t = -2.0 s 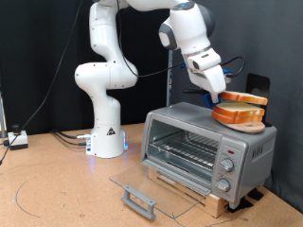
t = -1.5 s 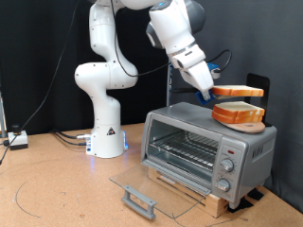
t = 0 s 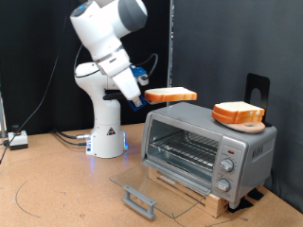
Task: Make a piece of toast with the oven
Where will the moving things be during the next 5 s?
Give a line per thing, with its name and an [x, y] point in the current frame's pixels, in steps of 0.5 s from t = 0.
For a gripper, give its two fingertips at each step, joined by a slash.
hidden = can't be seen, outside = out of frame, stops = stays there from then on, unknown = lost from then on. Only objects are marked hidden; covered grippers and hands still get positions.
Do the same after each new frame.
slice of bread: [171, 94] [156, 104] [140, 114] [130, 127] [147, 141] [167, 143] [176, 145] [181, 147] [178, 147] [175, 146] [185, 143]
fork with black handle and blue grip block: [138, 100] [123, 109] [108, 119] [98, 131] [117, 145] [139, 147] [148, 147] [153, 146] [148, 145] [144, 143] [157, 140]
gripper: [139, 104]/[136, 101] [109, 106]/[107, 103] [95, 109]/[94, 105] [97, 135]/[95, 130] [115, 151]/[111, 146] [140, 152]/[135, 147] [156, 150]/[150, 145] [157, 152]/[150, 148] [148, 149]/[141, 146] [146, 148]/[138, 145] [158, 146]/[151, 142]

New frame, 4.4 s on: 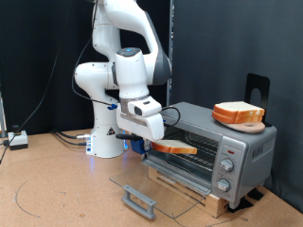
slice of bread: [174, 147] [183, 144] [187, 144] [187, 146] stops
fork with black handle and blue grip block: [143, 143] [154, 141] [157, 141] [142, 145] [124, 148] [116, 144] [122, 133] [134, 120] [146, 107] [160, 99] [173, 93]
gripper: [145, 148]/[137, 145] [155, 147]/[147, 143] [164, 143]/[156, 140] [144, 151]/[135, 148] [124, 154]/[116, 151] [115, 146]/[110, 141] [124, 137]/[119, 133] [130, 117]/[124, 115] [148, 110]/[140, 108] [165, 101]/[155, 100] [179, 94]/[169, 94]

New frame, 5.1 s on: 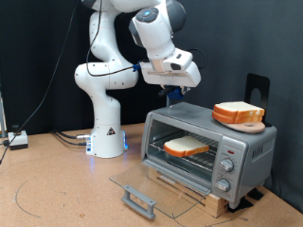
fork with black handle and blue grip block: [176, 92] [176, 100] [176, 104] stops
gripper: [181, 94]/[171, 93] [181, 100]/[172, 98] [188, 104]/[173, 102] [190, 89]/[171, 90] [185, 88]/[166, 90] [167, 95]/[150, 96] [150, 98]/[134, 98] [133, 103]/[118, 101] [136, 103]/[126, 93] [131, 106]/[128, 87] [126, 110]/[132, 85]

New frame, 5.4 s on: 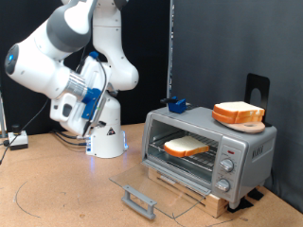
glass oven door with gray handle: [159, 189] [159, 189] [159, 189] [159, 189] [159, 189] [159, 189] [159, 189] [160, 183] [164, 167] [171, 156] [179, 150]
gripper: [105, 123]/[115, 97] [82, 137]/[94, 111] [81, 141]/[92, 114] [78, 171]/[92, 147] [80, 173]/[92, 149] [93, 184]/[104, 160] [115, 182]/[123, 159] [122, 170]/[129, 147] [127, 144]/[127, 120] [136, 133]/[135, 109] [144, 124]/[145, 101]

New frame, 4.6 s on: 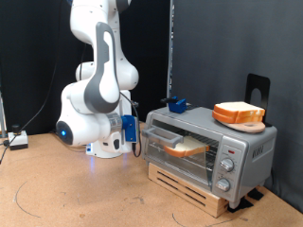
glass oven door with gray handle: [173, 155] [180, 149] stops
gripper: [138, 131]/[137, 107] [143, 124]/[145, 101] [128, 130]/[135, 107] [128, 128]/[134, 104] [149, 138]/[156, 112] [146, 127]/[149, 101] [152, 149]/[158, 123] [161, 148]/[165, 120] [173, 168]/[180, 138] [182, 173]/[187, 142] [188, 192]/[196, 163]

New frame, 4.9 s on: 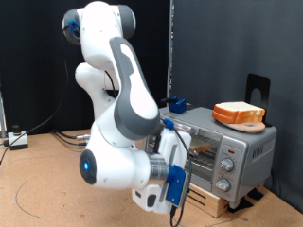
gripper: [187, 188]/[195, 158] [190, 203]/[198, 173] [194, 204]/[201, 176] [207, 201]/[214, 174] [218, 199]/[223, 172] [221, 192]/[224, 177] [222, 188]/[223, 180] [221, 189]/[222, 182] [219, 193]/[222, 178] [216, 201]/[221, 175] [216, 198]/[220, 175]

